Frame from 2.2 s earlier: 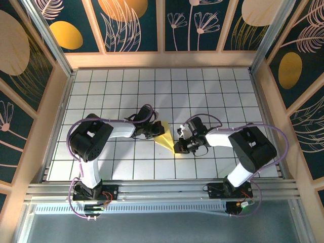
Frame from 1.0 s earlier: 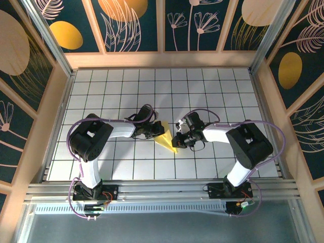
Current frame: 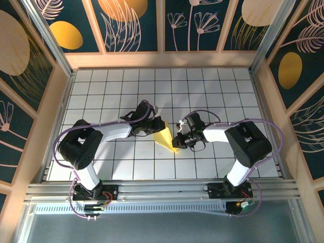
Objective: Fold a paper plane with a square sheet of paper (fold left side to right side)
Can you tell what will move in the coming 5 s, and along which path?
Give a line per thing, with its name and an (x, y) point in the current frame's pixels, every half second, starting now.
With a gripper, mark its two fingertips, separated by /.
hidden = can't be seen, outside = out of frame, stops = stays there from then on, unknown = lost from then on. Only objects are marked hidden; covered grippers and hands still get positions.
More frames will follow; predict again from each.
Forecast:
robot's left gripper: (164, 127)/(164, 127) (169, 135)/(169, 135) (168, 137)/(168, 137) (166, 135)/(166, 135) (157, 125)/(157, 125) (148, 118)/(148, 118) (162, 128)/(162, 128) stops
robot's right gripper: (172, 147)/(172, 147) (172, 147)/(172, 147) (173, 147)/(173, 147) (173, 147)/(173, 147) (173, 147)/(173, 147) (173, 147)/(173, 147) (173, 147)/(173, 147) (174, 147)/(174, 147) (168, 142)/(168, 142) (167, 141)/(167, 141) (169, 144)/(169, 144)

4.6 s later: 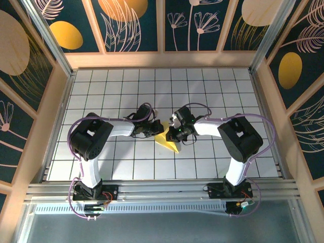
yellow sheet of paper: (164, 134) (164, 134) (164, 134) (164, 134) (164, 134) (164, 134) (164, 134) (164, 131) (165, 124) (161, 100) (154, 101)
robot's left gripper: (162, 131)/(163, 131) (162, 131)/(162, 131) (162, 131)/(162, 131) (162, 131)/(162, 131) (163, 131)/(163, 131) (156, 114)/(160, 112) (144, 118)/(150, 116) (144, 118)/(150, 116) (141, 114)/(148, 111) (151, 102)/(155, 100) (157, 102)/(159, 102)
robot's right gripper: (167, 141)/(167, 141) (170, 145)/(170, 145) (173, 149)/(173, 149) (174, 151)/(174, 151) (181, 156)/(181, 156) (174, 134)/(179, 134) (169, 135)/(173, 135) (168, 135)/(171, 135) (170, 124)/(170, 124) (169, 102)/(169, 102) (163, 103)/(163, 103)

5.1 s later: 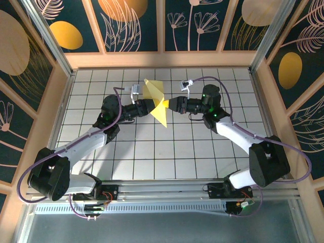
yellow sheet of paper: (155, 99) (157, 97) (160, 96) (163, 95) (167, 94) (171, 94) (173, 101) (174, 114) (175, 124) stops
robot's left gripper: (158, 102)/(159, 102) (158, 100)/(158, 100) (162, 96)/(162, 96) (166, 97)/(166, 97) (161, 98)/(164, 98) (131, 93)/(139, 92) (115, 99)/(126, 97) (113, 101)/(125, 98) (119, 103)/(131, 99) (143, 113)/(152, 110) (159, 120)/(165, 117)
robot's right gripper: (163, 104)/(163, 104) (168, 99)/(170, 99) (170, 111)/(173, 110) (167, 105)/(167, 104) (169, 104)/(169, 104) (173, 98)/(174, 98) (179, 107)/(179, 107) (178, 125)/(178, 125) (166, 128)/(176, 122) (181, 116)/(198, 116) (196, 109)/(208, 115)

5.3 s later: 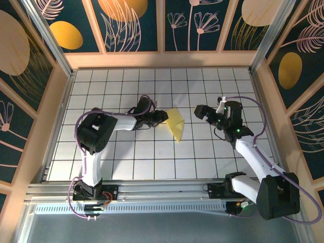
yellow sheet of paper: (175, 123) (172, 125) (168, 128) (169, 130) (169, 132) (169, 133) (169, 134) (171, 136) stops
robot's left gripper: (164, 120)/(167, 118) (166, 118)/(166, 118) (163, 123)/(163, 123) (164, 123)/(164, 123) (162, 124)/(162, 124) (162, 126)/(162, 126) (159, 127)/(161, 127) (160, 128)/(166, 131) (171, 142)/(179, 148) (169, 142)/(174, 146) (170, 143)/(171, 144)
robot's right gripper: (196, 109)/(208, 114) (193, 114)/(202, 118) (177, 131)/(185, 133) (171, 134)/(177, 134) (172, 129)/(176, 129) (172, 123)/(175, 123) (174, 122)/(174, 122) (176, 125)/(176, 125) stops

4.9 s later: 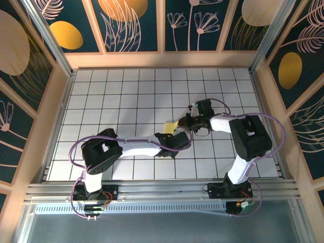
yellow sheet of paper: (172, 136) (174, 136) (177, 134) (180, 132) stops
robot's left gripper: (170, 143)/(171, 144) (171, 144)/(171, 144) (173, 136)/(173, 136) (179, 135)/(179, 135) (181, 135)/(181, 135) (180, 136)/(180, 136) (180, 136)/(180, 136) (180, 137)/(180, 137) (177, 135)/(179, 133) stops
robot's right gripper: (177, 126)/(177, 126) (190, 113)/(194, 116) (198, 116)/(203, 120) (196, 121)/(201, 124) (189, 124)/(193, 127) (185, 128)/(188, 131) (182, 127)/(186, 130) stops

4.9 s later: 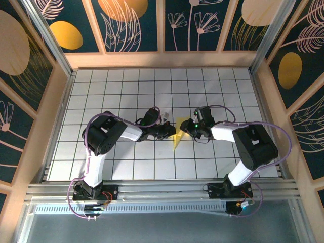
robot's left gripper: (177, 133)/(177, 133) (176, 133)/(176, 133) (176, 131)/(176, 131) (176, 132)/(176, 132) (176, 132)/(176, 132) (175, 132)/(175, 132) (175, 132)/(175, 132) (175, 132)/(175, 132) (176, 132)/(176, 132) (176, 132)/(176, 132) (172, 127)/(174, 126)
robot's right gripper: (181, 128)/(185, 131) (181, 128)/(185, 131) (181, 128)/(185, 131) (181, 128)/(185, 131) (181, 128)/(185, 130) (183, 127)/(186, 128) (182, 124)/(182, 124) (181, 127)/(181, 127) (182, 128)/(182, 128) stops

